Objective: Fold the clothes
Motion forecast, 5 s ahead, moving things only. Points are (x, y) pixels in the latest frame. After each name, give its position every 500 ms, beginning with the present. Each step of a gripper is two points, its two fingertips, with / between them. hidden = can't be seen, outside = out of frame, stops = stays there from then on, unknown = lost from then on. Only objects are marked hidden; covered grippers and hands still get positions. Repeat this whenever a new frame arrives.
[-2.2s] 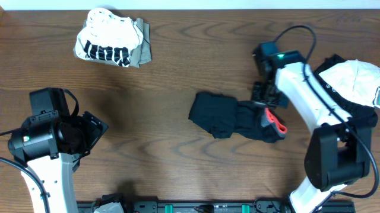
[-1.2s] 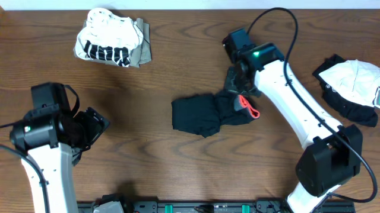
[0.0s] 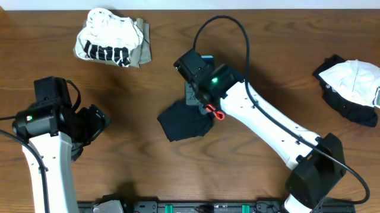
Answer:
black shorts with red-trimmed grey waistband: (191, 117) (184, 119) stops
robot's left gripper: (83, 145)/(106, 122) (83, 146)/(106, 123) (84, 146)/(106, 123) (84, 146)/(106, 123) (84, 147)/(106, 124) (84, 147)/(106, 124) (84, 147)/(106, 124) (84, 147)/(106, 124) (90, 141)/(113, 120) (132, 149)/(147, 132) (149, 148)/(160, 133)
robot's right gripper: (199, 94)/(200, 94) (182, 107)/(183, 106) (171, 118)/(184, 115) (161, 113)/(178, 109) (176, 106)/(176, 106) (176, 135)/(176, 135) (165, 118)/(166, 117) (161, 130)/(161, 130) (166, 115)/(176, 113) (204, 86)/(236, 84) (211, 81)/(243, 79)

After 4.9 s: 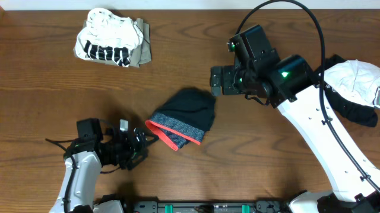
black shorts with red-trimmed grey waistband: (185, 117) (185, 117) (188, 116) (193, 114) (198, 113) (198, 114) (196, 117) stops
robot's left gripper: (148, 153)/(158, 137) (160, 142)/(173, 128) (156, 140)/(170, 125) (168, 130)/(181, 116) (170, 129)/(182, 114) (167, 128)/(178, 113) (167, 128)/(178, 114) (167, 137)/(180, 123) (168, 143)/(180, 127) (173, 140)/(186, 126) (178, 137)/(190, 125)
robot's right gripper: (211, 81)/(244, 80) (225, 70)/(244, 69) (211, 75)/(234, 73) (206, 78)/(232, 75) (208, 88)/(231, 85) (215, 95)/(235, 93) (214, 109)/(234, 107) (219, 107)/(247, 107) (226, 103)/(252, 102) (220, 106)/(245, 106) (209, 113)/(233, 110)

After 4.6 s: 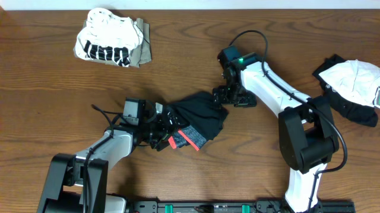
black shorts with red-trimmed grey waistband: (195, 119) (194, 119) (195, 119) (192, 109) (174, 65) (152, 32) (123, 16) (116, 17) (114, 23) (112, 30) (110, 31)
robot's left gripper: (175, 139)/(189, 125) (178, 137)/(188, 126) (181, 133)/(182, 132) (180, 122)/(181, 121) (177, 62)/(179, 61) (140, 25)/(142, 24) (114, 11)/(115, 9) (107, 39)/(110, 33) (107, 54)/(113, 32) (95, 30)/(108, 17) outside
robot's right gripper: (218, 108)/(242, 107) (207, 114)/(231, 111) (208, 115)/(232, 111) (218, 115)/(242, 113) (242, 108)/(266, 111) (243, 110)/(267, 113) (244, 112)/(268, 115) (243, 112)/(268, 115) (239, 114)/(264, 116) stops

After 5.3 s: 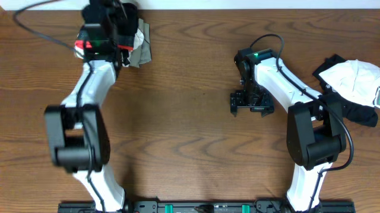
robot's left gripper: outside (112, 19)/(113, 18) outside (93, 24)/(96, 24) outside (110, 11)/(113, 11) outside (34, 25)/(82, 14) (77, 103)/(121, 110) (118, 127)/(149, 134) (121, 129)/(151, 135)
robot's right gripper: (237, 116)/(262, 116) (238, 118)/(263, 118) (234, 119)/(259, 119) (235, 122)/(260, 122) (235, 122)/(260, 121) (236, 123)/(261, 123) (234, 120)/(260, 120) (246, 105)/(278, 107) (294, 131)/(331, 137) (307, 151)/(340, 158) (315, 146)/(350, 156)

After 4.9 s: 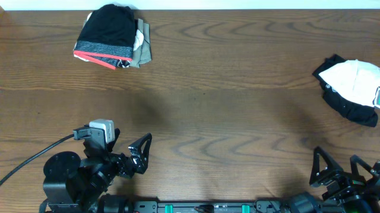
robot's right gripper: (316, 145)/(350, 154) (314, 150)/(349, 159) (313, 158)/(348, 169) (311, 138)/(349, 148) (293, 121)/(331, 121) (286, 112)/(324, 108) (280, 112)/(316, 107) (274, 116)/(308, 111) (270, 121)/(303, 115) stops

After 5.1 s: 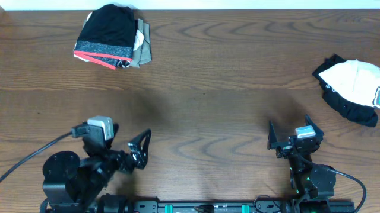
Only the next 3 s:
robot's left gripper: (120, 123)/(151, 129) (120, 105)/(150, 116) (103, 114)/(133, 113) (97, 118)/(126, 114) (99, 122)/(128, 118) stops

